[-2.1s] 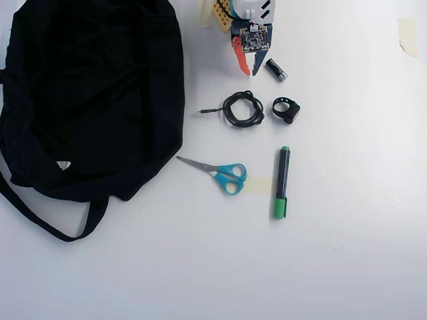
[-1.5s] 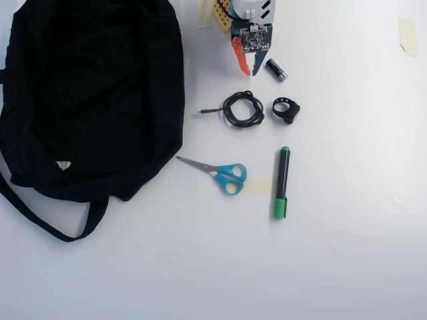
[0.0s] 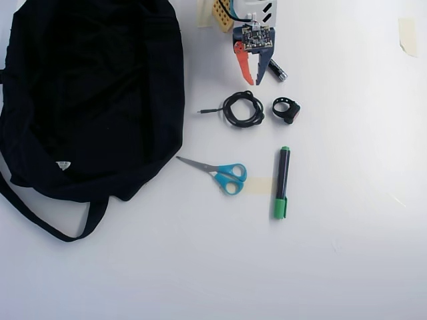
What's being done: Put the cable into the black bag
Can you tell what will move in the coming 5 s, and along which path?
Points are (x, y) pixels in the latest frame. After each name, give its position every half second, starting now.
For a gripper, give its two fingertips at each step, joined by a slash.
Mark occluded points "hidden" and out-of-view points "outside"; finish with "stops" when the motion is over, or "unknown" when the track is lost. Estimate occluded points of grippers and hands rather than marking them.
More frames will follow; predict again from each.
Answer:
gripper: (262, 86)/(262, 86) (281, 116)/(281, 116) (293, 149)/(293, 149) (288, 157)/(288, 157) (290, 159)/(289, 159) (284, 157)/(284, 157) (275, 118)/(275, 118) (272, 95)/(272, 95) (270, 94)/(270, 94) (258, 94)/(250, 106) (255, 105)/(247, 118)

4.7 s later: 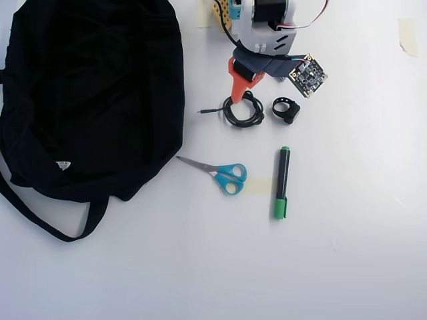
coiled black cable: (241, 109) (241, 109) (241, 109) (241, 109) (241, 109) (241, 109) (245, 103) (248, 98) (249, 96) (250, 101) (254, 104)
gripper: (257, 96)/(249, 109) (254, 108)/(247, 121) (252, 117)/(244, 129) (251, 117)/(244, 130) (248, 118)/(238, 135) (247, 118)/(237, 135) (247, 118)/(242, 127) (247, 118)/(246, 118) (247, 118)/(247, 118) (248, 111)/(248, 111) (252, 104)/(252, 104)

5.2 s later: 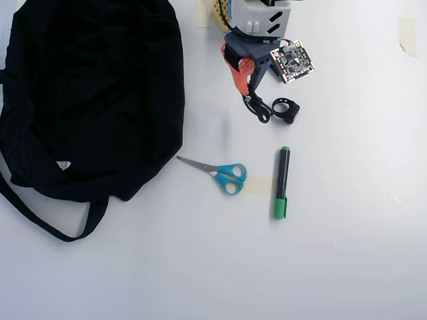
coiled black cable: (256, 103) (244, 107) (232, 111) (196, 101) (153, 83) (118, 69) (107, 61) stops
gripper: (253, 103)/(253, 103) (243, 106)/(243, 106) (232, 109)/(232, 109) (194, 102)/(193, 102) (134, 78)/(134, 78) (90, 61)/(90, 61) (105, 85)/(91, 77) (230, 108)/(230, 108) (253, 71)/(253, 71) (255, 69)/(255, 69) (253, 72)/(253, 72)

